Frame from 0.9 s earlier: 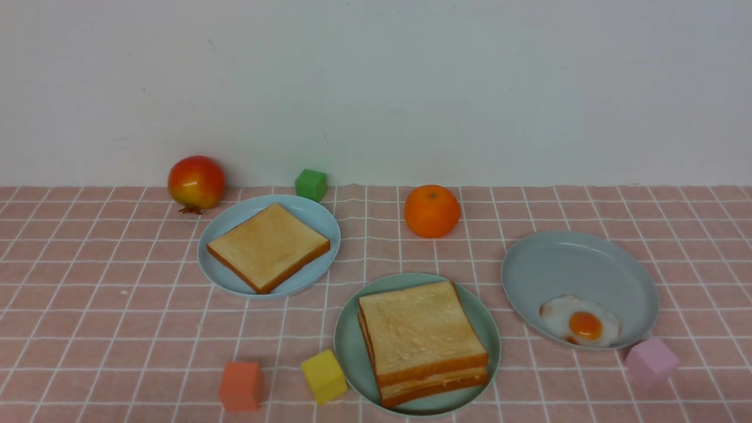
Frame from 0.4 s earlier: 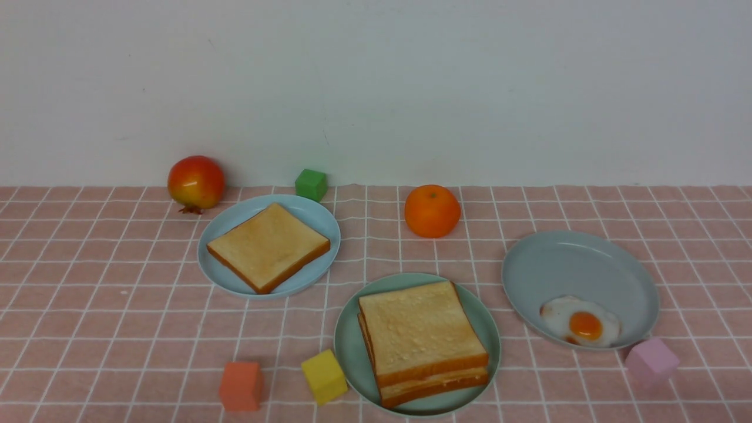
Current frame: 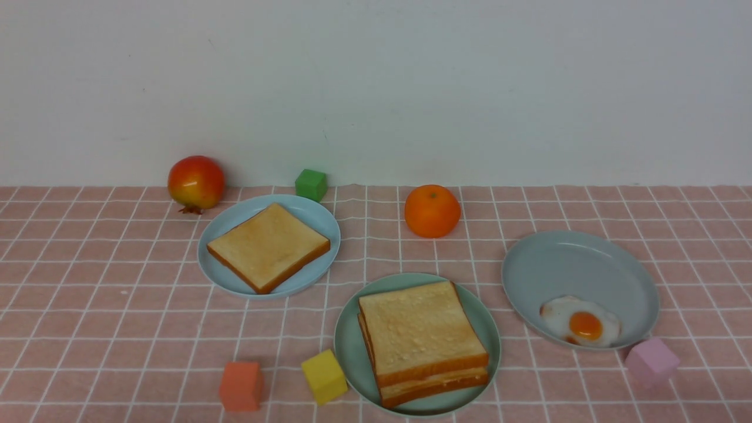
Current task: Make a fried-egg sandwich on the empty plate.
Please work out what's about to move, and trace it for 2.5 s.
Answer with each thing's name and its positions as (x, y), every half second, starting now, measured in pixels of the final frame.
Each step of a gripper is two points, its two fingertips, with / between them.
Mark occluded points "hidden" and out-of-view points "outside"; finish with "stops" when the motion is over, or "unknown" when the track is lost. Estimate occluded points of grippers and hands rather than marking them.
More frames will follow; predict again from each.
robot's left gripper: outside (30, 385)/(31, 385) outside stops

